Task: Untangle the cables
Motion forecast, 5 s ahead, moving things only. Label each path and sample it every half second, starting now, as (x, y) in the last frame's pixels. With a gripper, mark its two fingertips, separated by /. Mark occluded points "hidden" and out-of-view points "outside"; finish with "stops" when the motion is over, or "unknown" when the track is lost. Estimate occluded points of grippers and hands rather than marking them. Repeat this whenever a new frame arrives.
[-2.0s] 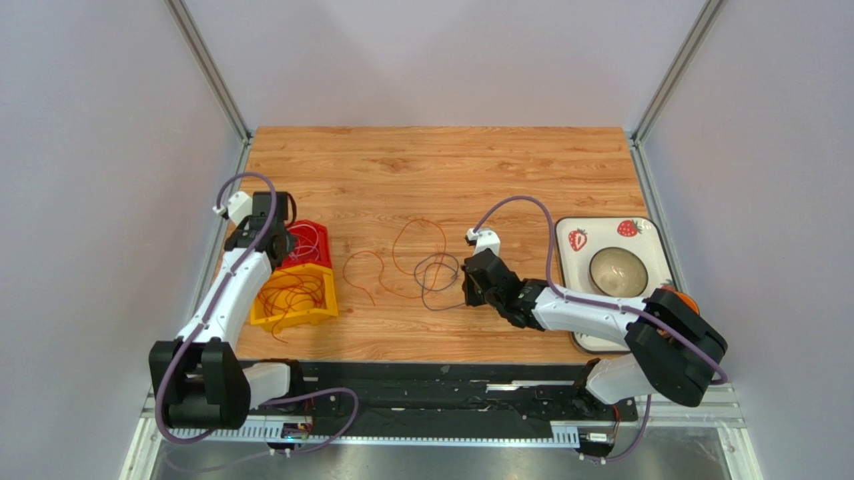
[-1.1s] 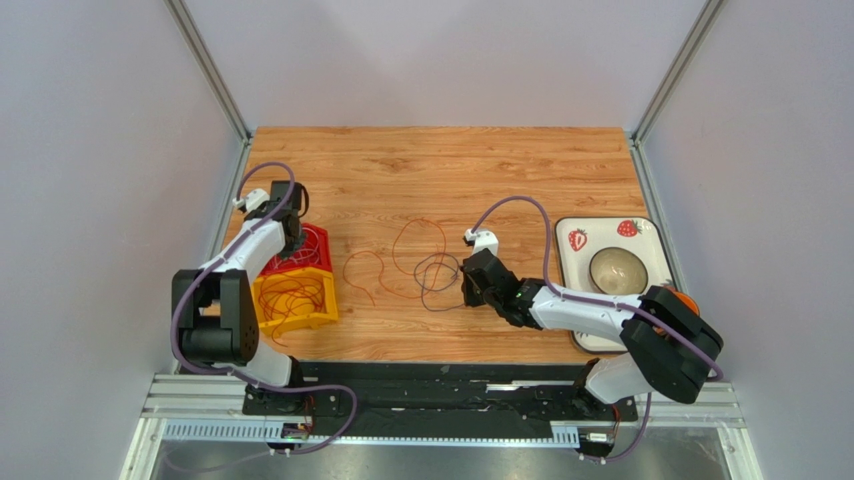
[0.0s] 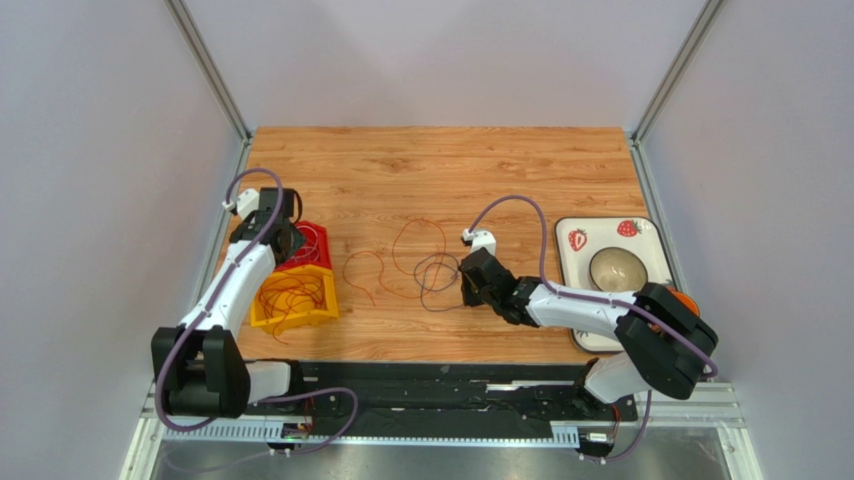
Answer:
red bin: (296, 249) (296, 249) (314, 242) (329, 237) stops
yellow bin: (294, 297) (294, 297) (292, 286) (293, 279) (301, 268) stops
white cable: (298, 247) (298, 247) (314, 240) (330, 238) (338, 231) stops
coiled orange cable bundle: (291, 297) (291, 297) (287, 288) (289, 280) (297, 269) stops
dark purple cable: (438, 279) (438, 279) (438, 279) (438, 279) (438, 279) (438, 279) (442, 277) (466, 273) (501, 231) (513, 231) (486, 278)
robot's left gripper: (279, 256)/(292, 244) (275, 276)/(288, 262) (285, 262)/(295, 250) (298, 258)/(306, 247) (307, 253)/(317, 238) (293, 257)/(310, 237) (338, 247)/(360, 243) (397, 267)/(413, 271) (398, 273)/(414, 277) (379, 263)/(396, 266) (379, 268)/(396, 271)
robot's right gripper: (463, 288)/(463, 288) (463, 287)/(463, 287) (462, 288)/(462, 288) (461, 288)/(462, 288) (462, 288)/(462, 288) (464, 287)/(464, 287) (481, 280)/(481, 280) (520, 254)/(520, 254) (517, 188)/(517, 188) (534, 162)/(534, 162) (487, 239)/(487, 239)

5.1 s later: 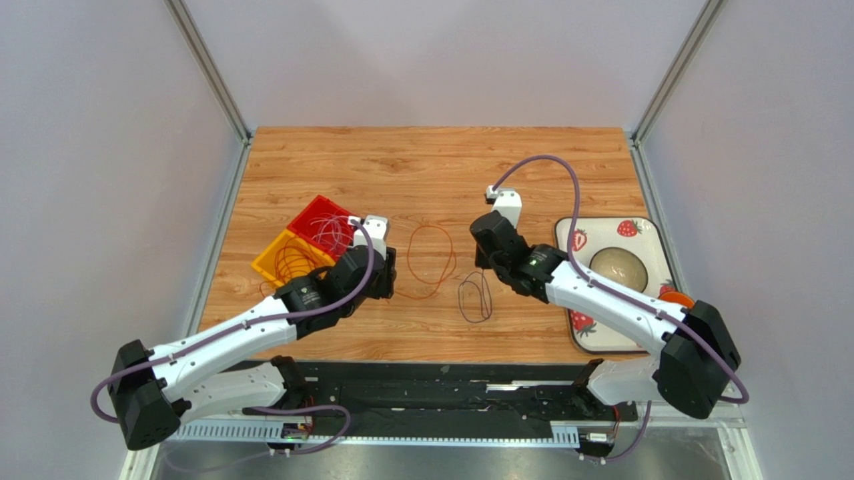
robot's left gripper: (378, 269)/(395, 273) (375, 272)/(391, 276) (384, 278)/(403, 285) (427, 286)/(446, 293) (470, 281)/(483, 288) (479, 280)/(488, 289) (476, 281)/(484, 290) (473, 278)/(484, 291) (475, 270)/(489, 286) (466, 282)/(479, 299) (468, 287)/(476, 299)
robot's right gripper: (483, 247)/(483, 247) (465, 278)/(467, 278) (461, 267)/(485, 268) (513, 274)/(536, 281) (531, 280)/(555, 291) (534, 277)/(558, 287) (531, 280)/(555, 290) (529, 282)/(552, 291) (523, 289)/(544, 297) (519, 295)/(540, 304) (517, 293)/(537, 302)

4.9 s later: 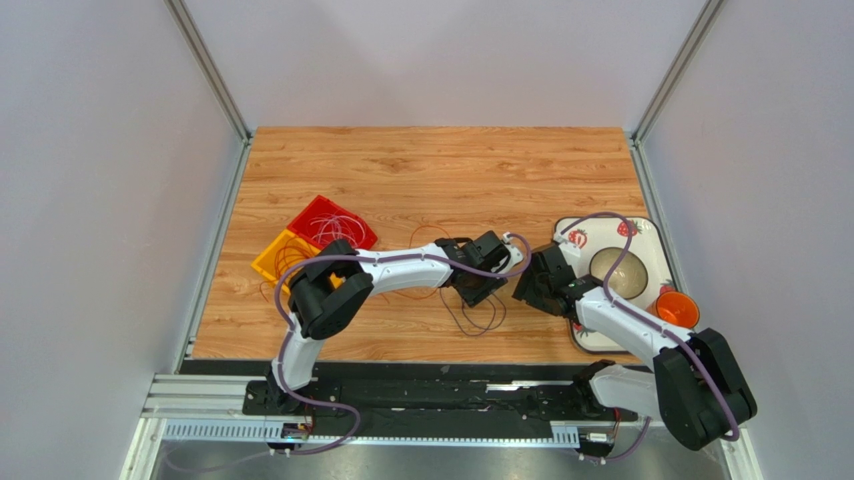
dark purple cable: (475, 307) (476, 300) (471, 292) (465, 255) (407, 205) (364, 203) (349, 209) (347, 217) (343, 225) (340, 231) (338, 234)
robot's left gripper: (466, 286)/(476, 301) (475, 288)/(475, 288) (465, 280)/(465, 280) (456, 243)/(456, 243) (385, 192)/(385, 192) (344, 196)/(344, 196) (329, 197)/(329, 197) (330, 201)/(330, 201) (327, 217)/(327, 217) (312, 224)/(312, 224) (314, 223)/(322, 223)

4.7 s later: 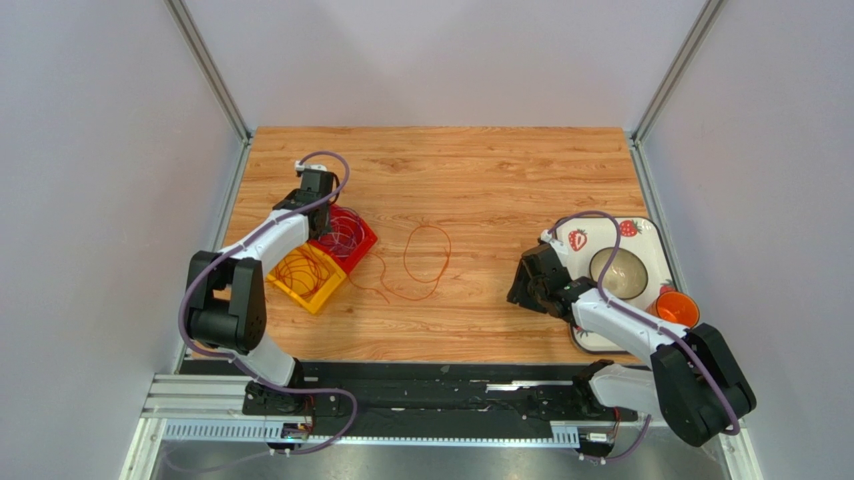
robot's left gripper: (310, 229)/(313, 229) (313, 206)/(322, 205) (301, 205)/(308, 203) (322, 213)/(325, 212) (330, 208)/(348, 207) (316, 235)/(350, 237) (293, 259)/(328, 259) stops
robot's right gripper: (509, 296)/(523, 301) (508, 295)/(523, 300) (508, 295)/(522, 299) (508, 295)/(522, 299) (507, 295)/(521, 299) (495, 295)/(512, 298) (419, 265)/(438, 262) (387, 277)/(393, 275) (377, 275)/(385, 273) (383, 275)/(391, 273) (389, 274)/(389, 274)

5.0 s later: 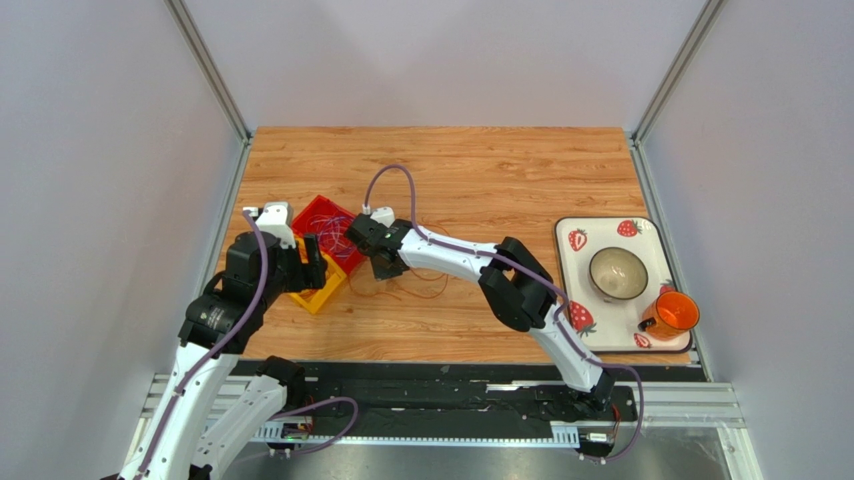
thin orange cable: (404, 265) (419, 252) (429, 254) stops
robot's right gripper: (391, 273)/(391, 273) (410, 234)/(410, 234) (424, 234)/(448, 234) (447, 250)/(473, 252) (433, 257)/(457, 259) (426, 258)/(450, 260) (440, 266)/(463, 260) (427, 281)/(446, 269) (425, 280)/(441, 266) (424, 279)/(435, 270) (429, 281)/(433, 278)

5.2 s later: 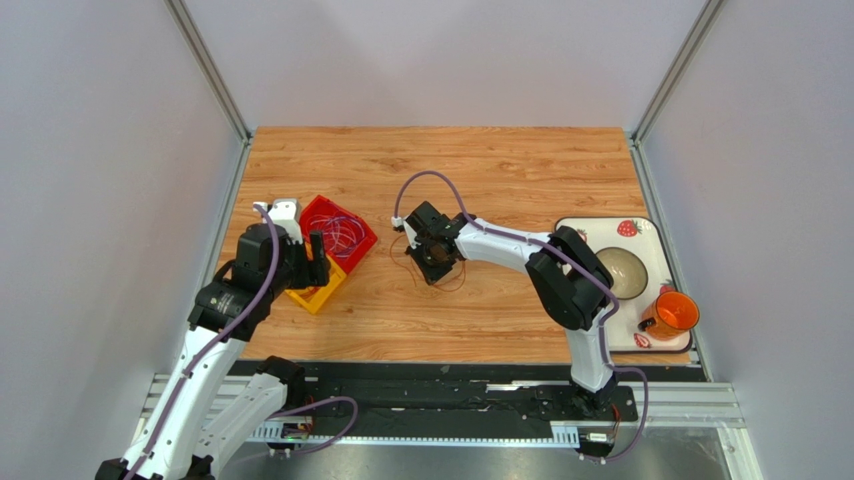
thin orange cable: (428, 261) (428, 273) (417, 269) (394, 253) (401, 258) (402, 269) (398, 276) stops
robot's left gripper: (296, 264)/(328, 264) (292, 264)/(325, 263) (287, 263)/(320, 262) (283, 263)/(317, 262) (318, 271)/(346, 270) (352, 278)/(377, 279) (311, 263)/(344, 264) (296, 269)/(330, 273) stops
robot's right gripper: (429, 283)/(430, 283) (427, 293)/(427, 293) (390, 240)/(390, 240) (364, 179)/(364, 179) (412, 202)/(412, 202) (427, 253)/(427, 253) (376, 292)/(376, 292) (394, 287)/(405, 281) (391, 280)/(405, 272) (381, 280)/(408, 282) (381, 277)/(414, 288)

